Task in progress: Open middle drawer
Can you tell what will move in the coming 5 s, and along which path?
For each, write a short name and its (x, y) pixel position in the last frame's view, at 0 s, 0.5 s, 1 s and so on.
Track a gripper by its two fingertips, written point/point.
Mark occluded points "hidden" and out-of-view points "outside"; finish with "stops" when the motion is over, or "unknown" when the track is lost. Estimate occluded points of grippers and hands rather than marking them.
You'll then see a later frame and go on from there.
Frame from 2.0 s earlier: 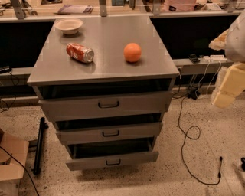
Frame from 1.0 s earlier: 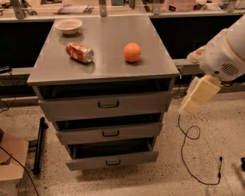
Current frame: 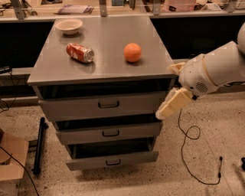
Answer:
robot gripper: (158, 116)/(168, 68) (148, 125)/(157, 80) (140, 133)/(149, 92) (135, 139)/(146, 104) (135, 142)/(145, 111) (133, 144)/(143, 113) (130, 146)/(140, 118) (128, 144)/(137, 119) (126, 138)/(132, 119) (128, 135)/(130, 125) (129, 136)/(130, 129)

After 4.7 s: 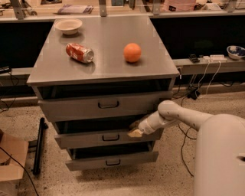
gray drawer with black handle: (109, 132) (109, 133) (109, 135) (109, 136) (109, 136) (109, 136) (109, 137) (110, 139) stops
robot gripper: (129, 134)/(130, 127) (129, 137)/(129, 130) (129, 140)/(129, 133) (129, 144)/(130, 133) (130, 150)/(133, 129) (132, 155)/(135, 129) (134, 150)/(135, 135) (135, 147)/(135, 139) (135, 155)/(134, 142) (136, 161)/(138, 137) (137, 162)/(140, 137)

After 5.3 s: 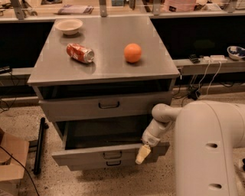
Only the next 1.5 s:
gray drawer with black handle: (110, 140) (110, 143) (110, 145) (111, 148)
robot gripper: (138, 162)/(141, 139) (140, 162)/(140, 148) (140, 165)/(140, 152) (140, 170)/(142, 156)

